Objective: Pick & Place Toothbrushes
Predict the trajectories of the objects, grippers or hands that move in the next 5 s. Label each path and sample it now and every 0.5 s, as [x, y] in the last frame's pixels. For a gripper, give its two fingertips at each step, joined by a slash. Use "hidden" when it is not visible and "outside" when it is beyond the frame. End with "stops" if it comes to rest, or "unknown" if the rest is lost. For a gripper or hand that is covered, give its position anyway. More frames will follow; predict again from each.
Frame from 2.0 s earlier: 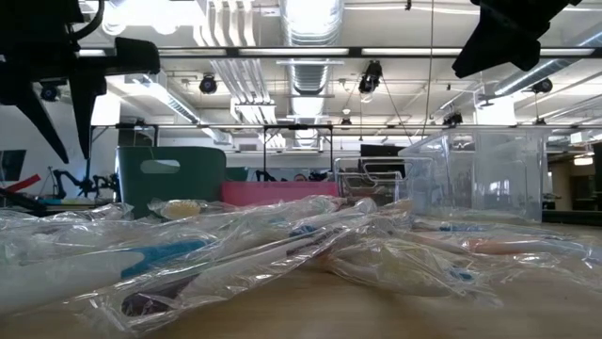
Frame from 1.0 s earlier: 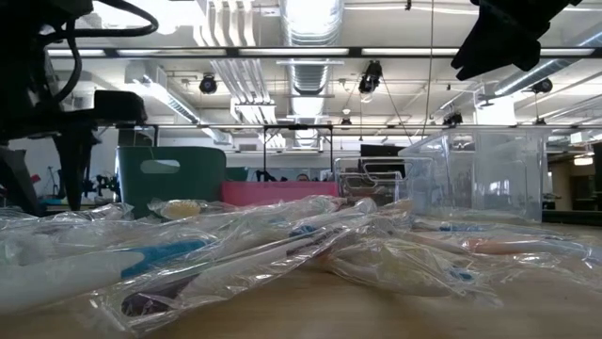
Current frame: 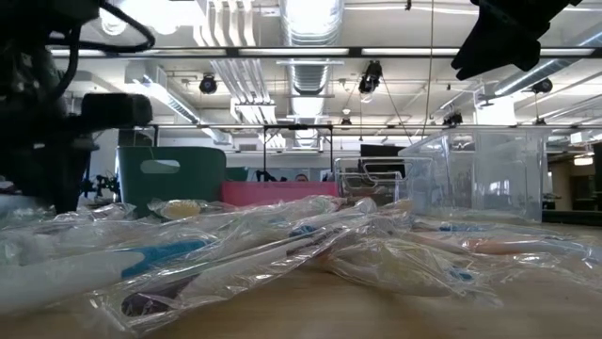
wrapped pale toothbrush: [17, 211] [33, 96] [147, 49] [201, 83] [212, 109] [215, 127] [213, 147] [203, 167] hidden hidden hidden
dark green bin: [175, 184] [175, 184] [175, 184] [175, 184] [175, 184] [175, 184] [175, 184] [175, 184] [170, 184] [163, 184] [163, 184]
robot's left gripper: [62, 217]/[56, 219] [97, 126]/[90, 128] [170, 79]/[165, 81] [199, 107]/[195, 108] [210, 115]/[207, 116] [214, 131]/[211, 132] [206, 149]/[203, 150] [199, 171]/[196, 171] [184, 187]/[181, 187] [189, 193]/[182, 194] [196, 192]/[184, 194]
robot's right gripper: [454, 68]/[458, 78] [455, 70]/[457, 76] [455, 72]/[457, 75] [455, 70]/[457, 76] [454, 69]/[458, 77] [454, 68]/[458, 78] [455, 69]/[458, 78] [454, 71]/[456, 76] [460, 87]/[461, 89] stops

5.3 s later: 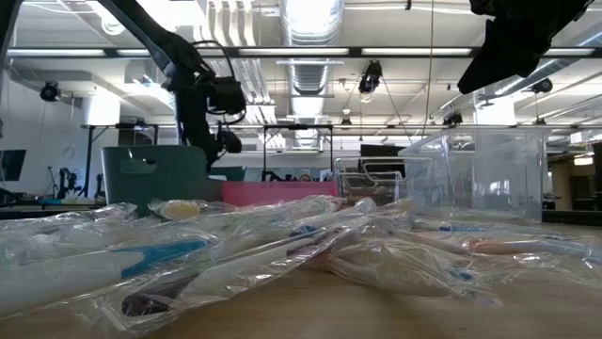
dark green bin: [163, 184] [163, 184] [163, 184] [163, 184] [163, 184] [163, 184] [171, 184] [179, 184] stops
robot's left gripper: [198, 182]/[187, 184] [198, 138]/[191, 142] [178, 105]/[178, 108] [135, 109]/[137, 113] [114, 138]/[115, 143] [112, 150]/[114, 154] [123, 159]/[126, 162] [128, 121]/[131, 124] [189, 71]/[190, 67] [207, 19]/[205, 11] [194, 6]/outside
robot's right gripper: [460, 88]/[461, 92] [459, 87]/[462, 93] [458, 86]/[463, 94] [459, 86]/[462, 93] [459, 88]/[462, 92] [459, 88]/[461, 90] [459, 88]/[460, 90] [458, 86]/[461, 91] [450, 77]/[454, 85] [446, 72]/[451, 82] [446, 71]/[451, 83]

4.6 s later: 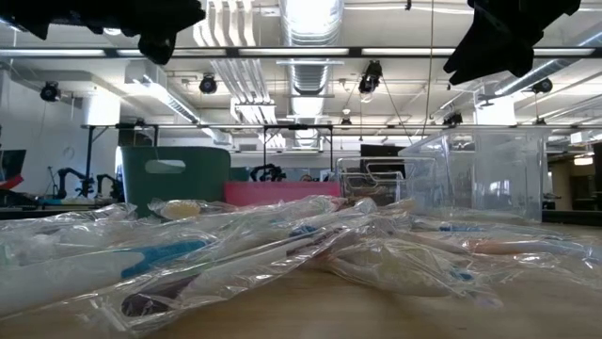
robot's left gripper: [203, 15]/[200, 6] [195, 9]/[189, 1] [207, 23]/[202, 14] [218, 15]/[213, 7] [248, 49]/[248, 44] [280, 111]/[281, 109] [275, 132]/[278, 129] [259, 78]/[261, 76] [259, 83]/[261, 83] [252, 97]/[260, 93] [242, 123]/[251, 116]

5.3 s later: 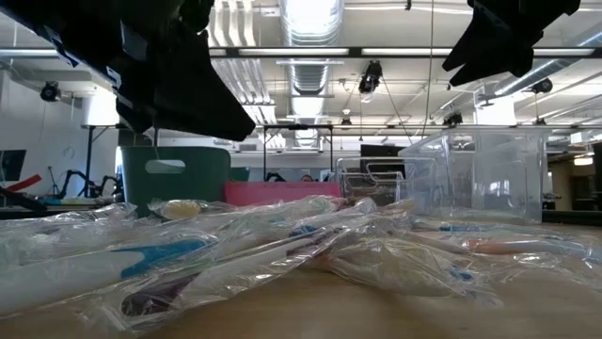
wrapped green and white toothbrush: [259, 218] [259, 218] [259, 218] [261, 219] [264, 211] [265, 207] [270, 218] [270, 218] [270, 218] [272, 219] [278, 219]
wrapped blue and white toothbrush: [132, 264] [132, 264] [132, 264] [137, 265] [127, 263] [119, 263] [118, 264] [118, 264] [118, 264] [116, 263] [112, 262]
wrapped teal-tipped toothbrush: [395, 256] [395, 256] [395, 256] [404, 258] [427, 265] [426, 265] [426, 265] [426, 265] [426, 265] [433, 267] [449, 271]
wrapped peach toothbrush: [503, 247] [503, 247] [503, 247] [503, 247] [521, 250] stops
robot's left gripper: [241, 135]/[249, 128] [258, 191]/[265, 189] [253, 212]/[260, 212] [254, 218]/[257, 219] [261, 210]/[261, 210] [302, 154]/[302, 154] [279, 158]/[281, 160] [273, 182]/[279, 185] [265, 191]/[273, 193] [257, 225]/[264, 233] [258, 229]/[261, 232]

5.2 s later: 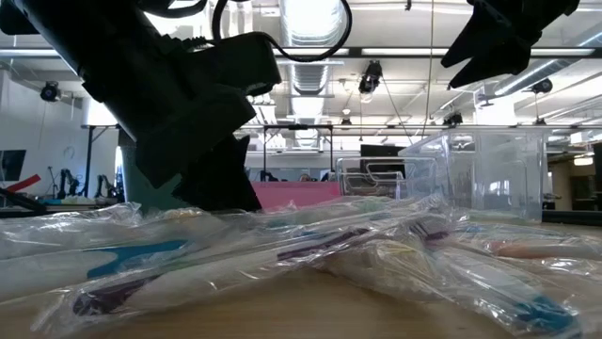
wrapped green and white toothbrush: [280, 219] [293, 124] [318, 106] [299, 147] [331, 140] [331, 140] [331, 136] [334, 135] [341, 140] [348, 145] [379, 132]
robot's left gripper: [262, 223]/[263, 225] [294, 122]/[296, 123] [296, 100]/[292, 105] [280, 130]/[277, 134] [313, 127]/[310, 132] [313, 127]/[310, 131] [311, 122]/[307, 128] [312, 119]/[308, 124] [313, 117]/[309, 125] [327, 114]/[320, 126] [330, 114]/[325, 127]
robot's right gripper: [443, 66]/[451, 86] [444, 68]/[451, 85] [434, 53]/[442, 73] [422, 52]/[429, 76] [391, 96]/[401, 114] [359, 115]/[372, 133] [327, 136]/[341, 147] [330, 143]/[339, 149] [335, 147]/[337, 148] [340, 152]/[342, 154] [404, 111]/[406, 110]

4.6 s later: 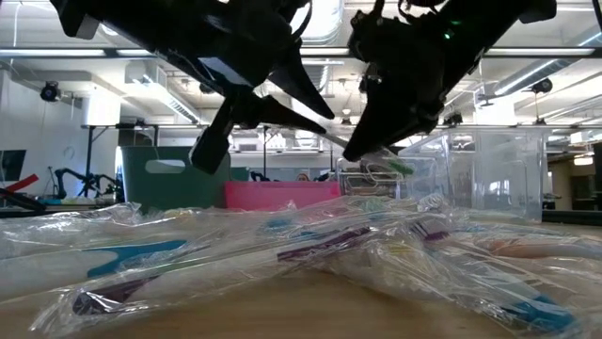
wrapped green and white toothbrush: [350, 146] [386, 128] [422, 110] [454, 98] [465, 111] [476, 130] [477, 140] [473, 147] [473, 151] [476, 160] [476, 202]
robot's right gripper: [347, 156]/[350, 157] [409, 95]/[413, 95] [438, 77]/[442, 77] [458, 104]/[461, 104] [471, 117]/[473, 116] [479, 136]/[482, 135] [479, 146]/[482, 144] [475, 151]/[477, 149] [475, 156]/[478, 155] [478, 162]/[480, 160] [475, 157]/[478, 156]

